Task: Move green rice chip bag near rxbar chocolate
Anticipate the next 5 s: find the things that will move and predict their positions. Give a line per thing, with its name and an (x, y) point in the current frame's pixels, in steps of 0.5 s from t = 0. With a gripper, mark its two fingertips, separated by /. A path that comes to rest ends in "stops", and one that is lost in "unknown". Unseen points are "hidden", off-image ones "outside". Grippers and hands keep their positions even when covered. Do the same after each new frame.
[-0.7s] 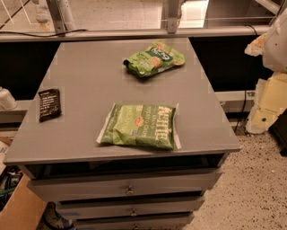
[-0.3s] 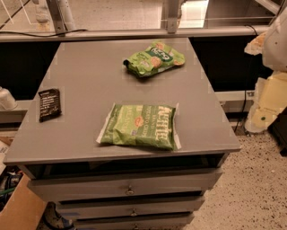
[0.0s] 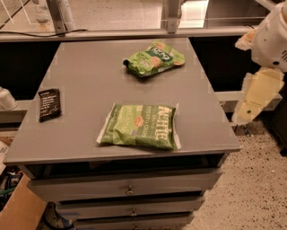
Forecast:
green rice chip bag: (153, 60) (153, 60) (153, 60) (153, 60) (153, 60) (153, 60) (153, 60) (153, 60) (153, 60) (149, 60) (142, 55)
robot gripper: (239, 121)/(236, 45) (203, 104)/(200, 37) (179, 90)/(176, 30) (161, 79)/(159, 23) (155, 74)/(153, 19) (153, 80)/(156, 31) (148, 81)/(157, 36) (143, 80)/(156, 40) (138, 81)/(151, 48) (136, 77)/(148, 51) (134, 71)/(141, 47)

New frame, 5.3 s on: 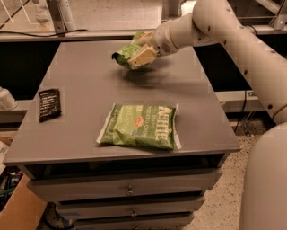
green rice chip bag: (138, 51) (110, 46) (92, 49) (88, 55) (81, 65) (72, 72) (72, 74) (75, 74) (78, 74) (78, 73) (77, 71)
robot gripper: (131, 65)/(135, 42) (113, 60)/(112, 36) (101, 63)/(95, 40) (98, 70)/(90, 46) (91, 81)/(81, 58) (82, 89)/(72, 65) (78, 90)/(68, 66) (76, 88)/(67, 64) (74, 85)/(66, 61) (84, 89)/(74, 51) (94, 93)/(82, 42)

